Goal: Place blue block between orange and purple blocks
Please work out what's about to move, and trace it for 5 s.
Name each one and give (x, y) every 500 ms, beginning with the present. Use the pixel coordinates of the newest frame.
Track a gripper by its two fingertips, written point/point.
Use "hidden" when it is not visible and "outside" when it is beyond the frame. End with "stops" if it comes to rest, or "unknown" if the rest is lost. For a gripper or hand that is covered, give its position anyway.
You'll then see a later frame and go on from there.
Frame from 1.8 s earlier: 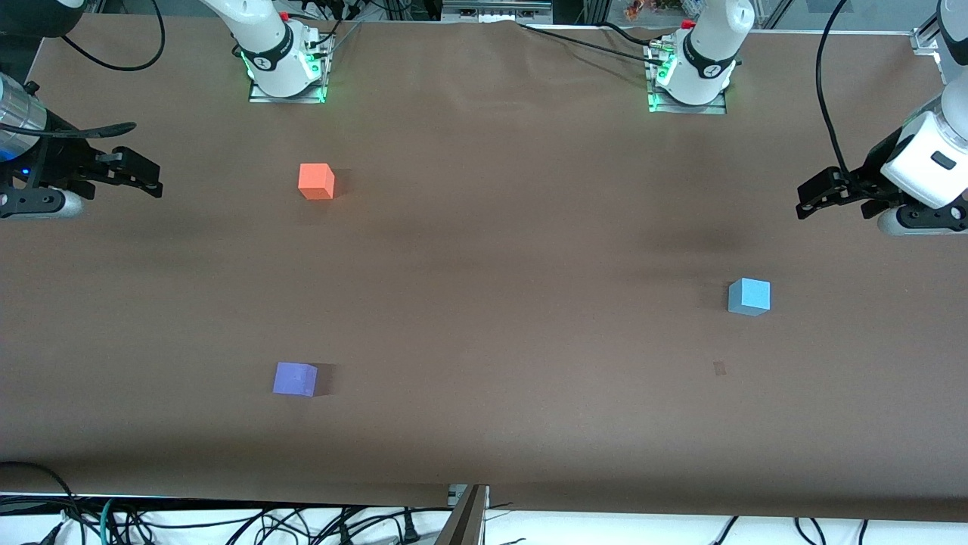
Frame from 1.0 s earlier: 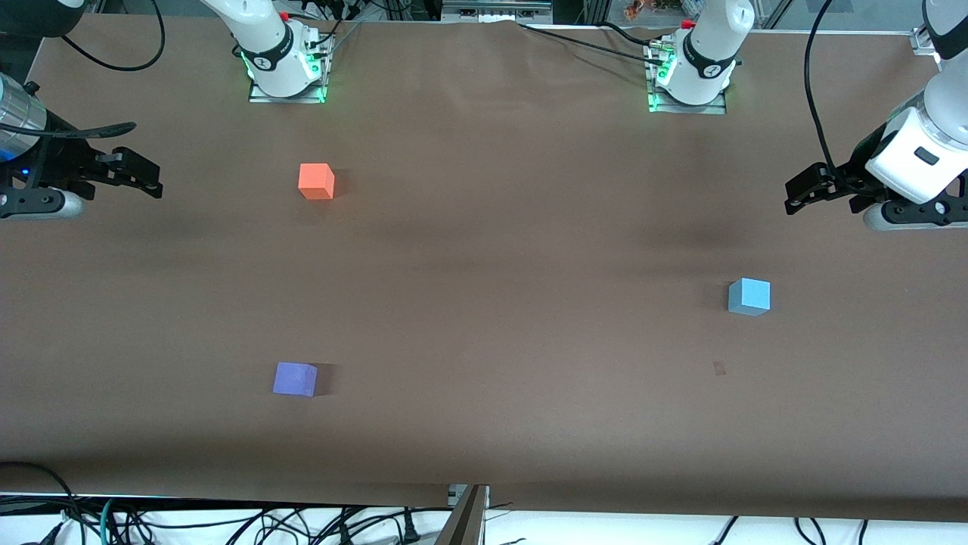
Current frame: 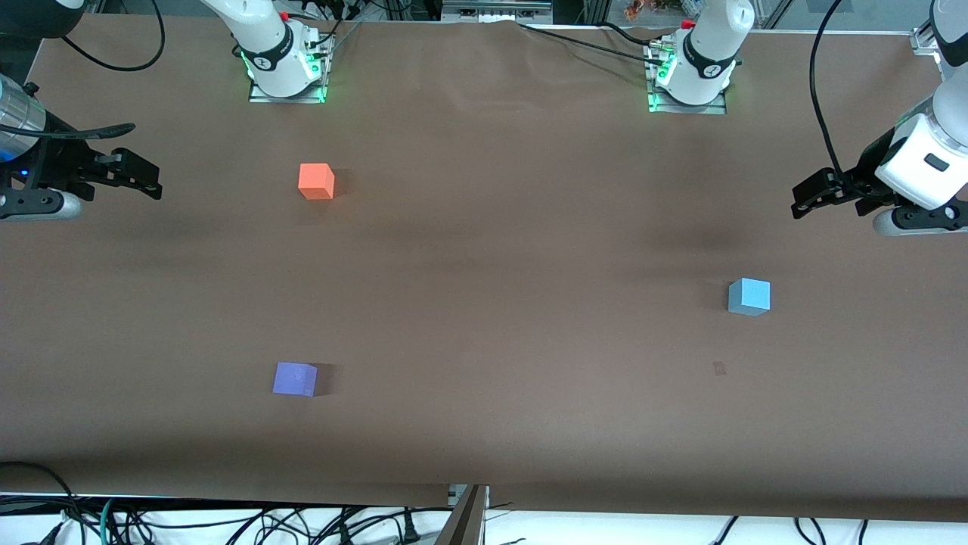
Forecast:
light blue block: (749, 297) (749, 297) (749, 297) (749, 297) (749, 297) (749, 297) (743, 296) (694, 299) (572, 295) (478, 292) (475, 297)
robot's left gripper: (797, 212)/(855, 209) (801, 214)/(859, 210) (806, 215)/(863, 210) (776, 246)/(826, 240) (760, 287)/(802, 290) (736, 299)/(774, 302) (728, 294)/(757, 297) (696, 295)/(718, 296) (556, 292)/(579, 287) (465, 305)/(490, 288) (517, 341)/(546, 315)
robot's right gripper: (95, 195)/(157, 194) (95, 196)/(157, 194) (95, 196)/(157, 195) (95, 196)/(157, 195) (95, 197)/(157, 195) (95, 197)/(157, 196) (95, 197)/(157, 196) (94, 197)/(156, 196) (97, 205)/(158, 204) (104, 212)/(164, 211) (119, 220)/(176, 219)

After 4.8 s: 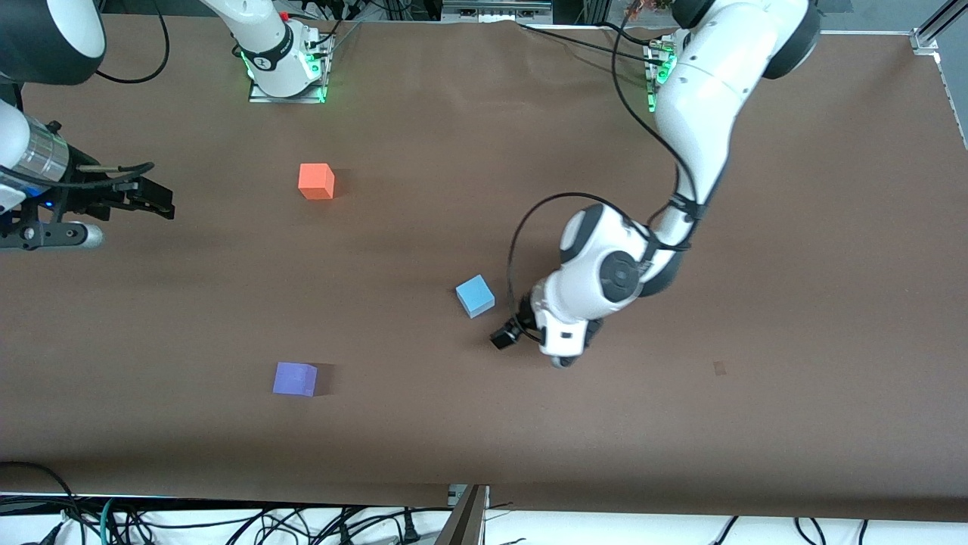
light blue block: (475, 297) (475, 297) (475, 297) (475, 297) (475, 297) (475, 297) (469, 304) (460, 315) (439, 324) (358, 322) (310, 301)
robot's left gripper: (494, 335)/(521, 307) (558, 336)/(593, 314) (690, 276)/(739, 256) (759, 208)/(815, 188) (819, 215)/(870, 200) (813, 211)/(866, 200) (806, 216)/(860, 208) (798, 214)/(853, 206) (812, 209)/(868, 199) (828, 207)/(887, 197) (817, 203)/(876, 193)
robot's right gripper: (110, 214)/(169, 213) (148, 223)/(205, 219) (246, 236)/(300, 224) (340, 261)/(388, 242) (417, 294)/(458, 272) (448, 306)/(484, 285) (462, 299)/(495, 276) (466, 299)/(490, 282) (427, 329)/(450, 321) (343, 324)/(369, 322) (283, 301)/(309, 301)

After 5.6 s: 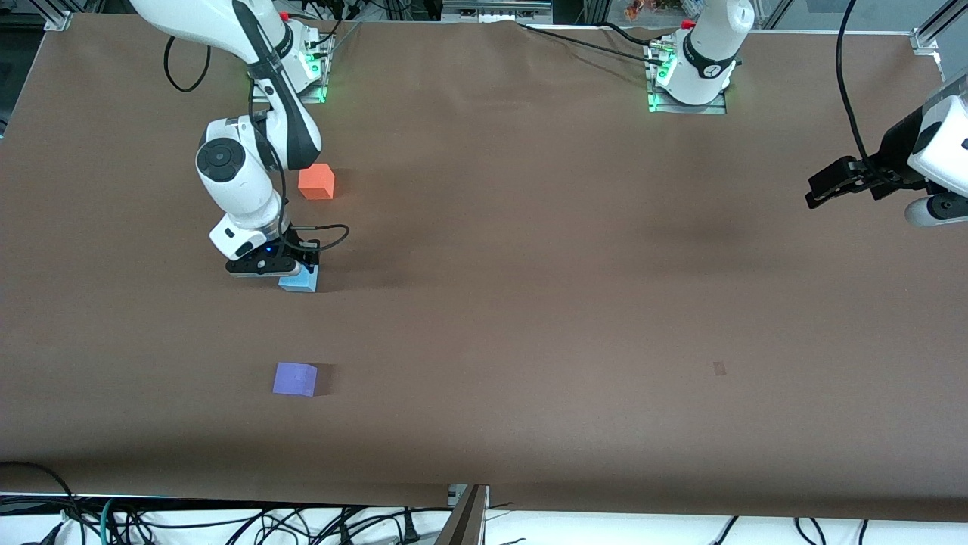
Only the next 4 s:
robot's right gripper: (285, 271)/(309, 270) (279, 269)/(315, 268) (247, 276)/(293, 271) (194, 252)/(250, 243) (147, 236)/(206, 226) (111, 216)/(176, 205) (66, 178)/(133, 168) (82, 159)/(146, 151) (79, 160)/(142, 158)

